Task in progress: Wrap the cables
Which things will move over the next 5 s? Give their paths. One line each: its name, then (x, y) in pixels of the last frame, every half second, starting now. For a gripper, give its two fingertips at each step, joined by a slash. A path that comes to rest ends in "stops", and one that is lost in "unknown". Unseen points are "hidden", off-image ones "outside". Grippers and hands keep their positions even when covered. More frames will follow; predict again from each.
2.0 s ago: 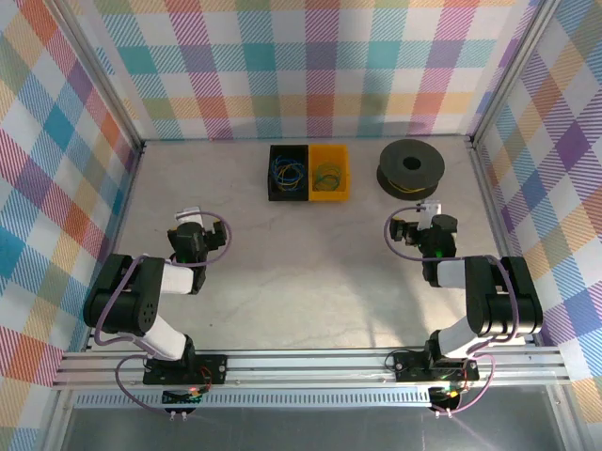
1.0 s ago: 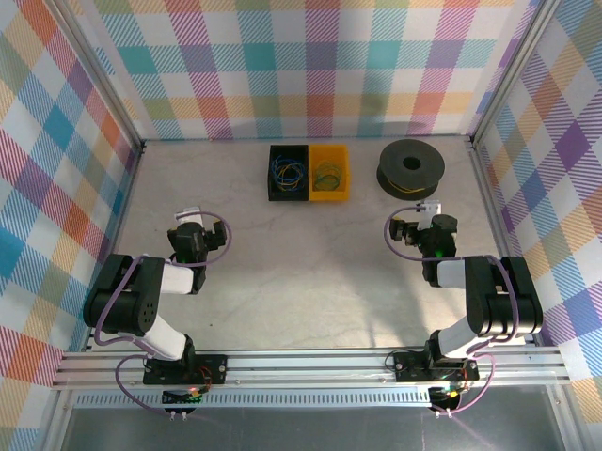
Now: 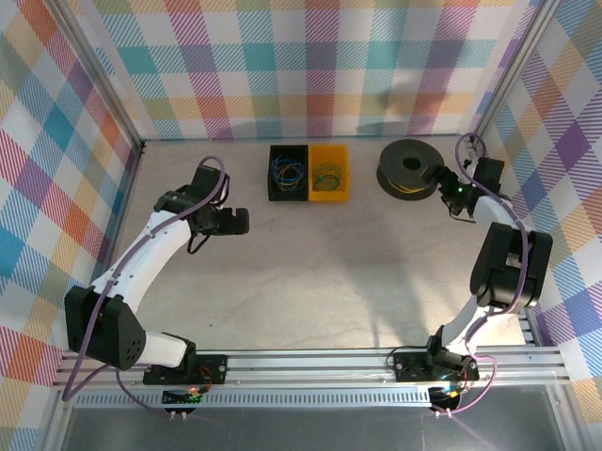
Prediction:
dark gray spool with yellow wire: (410, 169) (410, 169) (409, 168) (420, 166) (388, 195) (341, 234) (318, 246) stops
robot's left gripper: (203, 222)/(239, 223) (207, 228)/(243, 229) (207, 229)/(242, 231) (205, 227)/(241, 228) (202, 226)/(238, 228) (205, 226)/(241, 228) (209, 229)/(245, 232) (211, 224)/(246, 228) (212, 225)/(247, 229) stops
robot's right gripper: (425, 177)/(443, 196) (423, 175)/(432, 191) (429, 174)/(433, 181) (438, 166)/(439, 166) (411, 199)/(411, 199) (361, 249)/(361, 249) (347, 242)/(348, 243) (341, 228)/(365, 235) (316, 154)/(343, 154) (311, 153)/(335, 154) (309, 161)/(330, 163)

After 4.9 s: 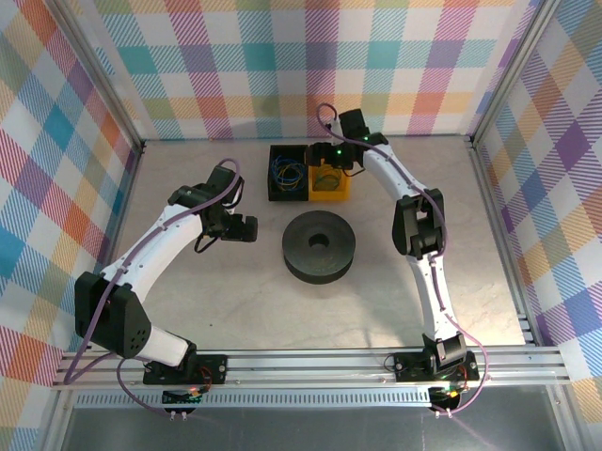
green cable: (327, 178) (327, 178) (326, 177) (324, 171) (326, 166) (325, 165) (316, 188) (312, 188) (309, 185) (304, 184) (303, 184)
robot's left gripper: (213, 228)/(247, 233) (213, 228)/(247, 233) (213, 226)/(248, 231) (213, 226)/(248, 231) (212, 225)/(247, 231) (227, 219)/(261, 222) (266, 202)/(286, 203) (282, 190)/(290, 192) (285, 194)/(292, 197) (289, 193)/(293, 195) (291, 194)/(292, 195)
robot's right gripper: (310, 160)/(332, 160) (306, 164)/(324, 166) (307, 165)/(316, 167) (313, 164)/(315, 164) (318, 161)/(318, 161) (319, 163)/(320, 163) (320, 181)/(320, 181) (318, 178)/(319, 178) (316, 174)/(316, 174) (312, 173)/(312, 173) (307, 175)/(307, 175)

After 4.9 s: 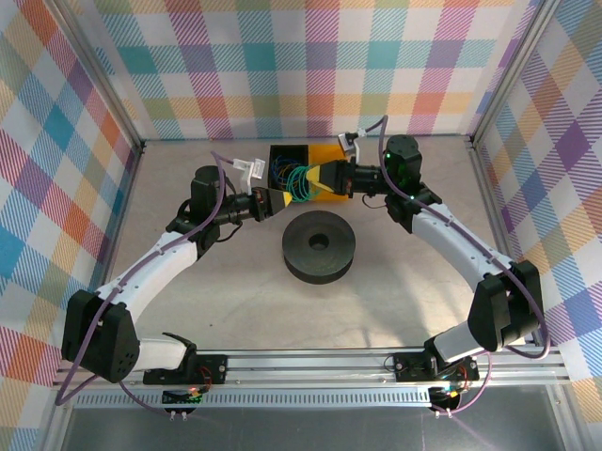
green cable: (303, 184) (302, 182) (301, 179) (303, 176) (301, 179) (296, 184) (293, 186) (291, 194) (280, 198) (293, 199) (297, 200)
robot's left gripper: (291, 194)/(292, 195) (287, 198)/(287, 198) (248, 197)/(249, 197) (196, 198)/(196, 198) (165, 195)/(165, 195) (133, 193)/(134, 193) (117, 193)/(117, 192) (158, 189)/(159, 189) (159, 190)/(159, 190) (179, 189)/(180, 189) (181, 185)/(181, 185)
robot's right gripper: (308, 174)/(308, 174) (308, 178)/(308, 178) (365, 169)/(365, 169) (420, 171)/(420, 171) (452, 182)/(452, 182) (465, 192)/(465, 192) (474, 197)/(474, 198) (433, 191)/(438, 196) (411, 173)/(434, 184) (244, 170)/(260, 147) (211, 182)/(223, 167)

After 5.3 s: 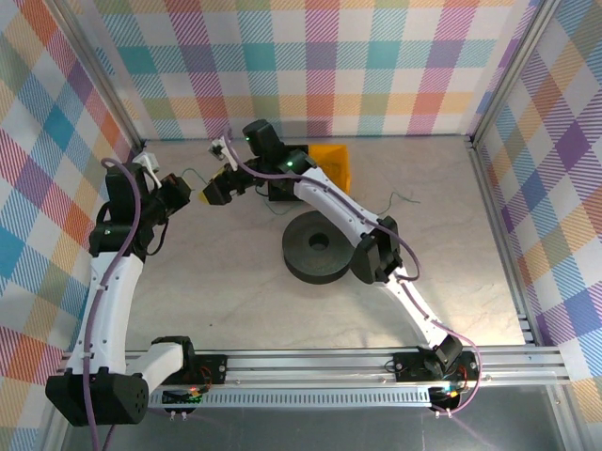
dark gray spool with yellow wire: (319, 247) (319, 247) (319, 247) (319, 247) (319, 247) (319, 247) (319, 247) (319, 247) (324, 241) (266, 229) (237, 232)
green cable: (299, 200) (297, 202) (301, 215) (301, 226) (323, 166) (331, 147) (334, 167) (341, 173) (342, 175) (350, 179) (353, 182)
robot's left gripper: (184, 184)/(184, 183) (183, 179)/(184, 179) (183, 178)/(184, 178) (182, 183)/(183, 183) (177, 191)/(202, 181) (221, 223)/(248, 218) (262, 239)/(286, 236) (283, 241)/(299, 236) (299, 228)/(300, 228) (254, 214)/(255, 214) (243, 216)/(246, 216)
robot's right gripper: (202, 194)/(212, 181) (208, 200)/(218, 189) (220, 197)/(222, 195) (237, 191)/(237, 191) (272, 141)/(273, 140) (271, 112)/(271, 110) (270, 152)/(270, 151) (274, 158)/(274, 157) (275, 163)/(275, 162) (279, 158)/(279, 157) (282, 163)/(283, 162)

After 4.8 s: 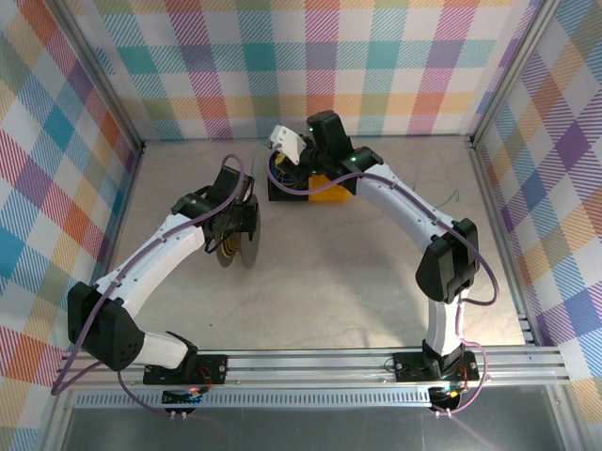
dark gray spool with yellow wire: (237, 231) (236, 233) (237, 234) (238, 236) (239, 237) (244, 235) (246, 235) (247, 235) (250, 236) (249, 237) (245, 237)
green cable: (352, 179) (357, 188) (353, 200) (349, 212) (345, 224) (351, 227) (354, 229) (355, 231) (355, 234) (358, 238) (359, 241)
robot's left gripper: (245, 216)/(246, 216) (236, 214)/(252, 217) (182, 197)/(219, 197) (202, 244)/(212, 244) (208, 241)/(214, 240) (210, 238)/(216, 237) (198, 219)/(221, 217) (211, 229)/(238, 225) (221, 225)/(243, 223) (221, 219)/(237, 219) (226, 213)/(235, 213)
robot's right gripper: (280, 160)/(281, 159) (285, 167)/(285, 166) (284, 173)/(284, 173) (255, 203)/(255, 202) (260, 206)/(261, 205) (272, 209)/(272, 209) (274, 213)/(274, 212) (273, 213)/(274, 212) (270, 217)/(271, 216) (274, 221)/(275, 220) (275, 223)/(276, 223)

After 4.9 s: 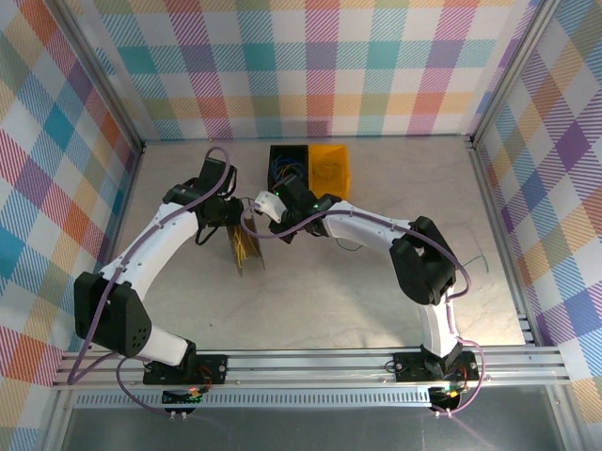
dark gray spool with yellow wire: (245, 237) (243, 240) (252, 211) (258, 186) (256, 178) (257, 181) (258, 183) (257, 169) (257, 145) (253, 142) (252, 149)
green cable: (359, 241) (358, 241) (367, 218) (372, 199) (367, 192) (370, 183) (373, 176) (365, 184) (351, 198) (332, 212) (313, 210)
robot's left gripper: (225, 213)/(237, 213) (228, 213)/(231, 213) (235, 199)/(238, 199) (242, 153)/(245, 153) (238, 147)/(241, 147) (238, 152)/(241, 152) (241, 156)/(243, 156) (236, 140)/(238, 140) (228, 124)/(230, 123) (223, 124)/(225, 123) (225, 130)/(227, 129)
robot's right gripper: (276, 223)/(276, 223) (274, 222)/(275, 221) (276, 216)/(287, 193) (348, 181)/(371, 158) (349, 191)/(359, 180) (361, 180)/(362, 180) (366, 169)/(366, 169) (356, 182)/(356, 182) (332, 210)/(332, 210) (319, 226)/(319, 226) (293, 231)/(293, 230)

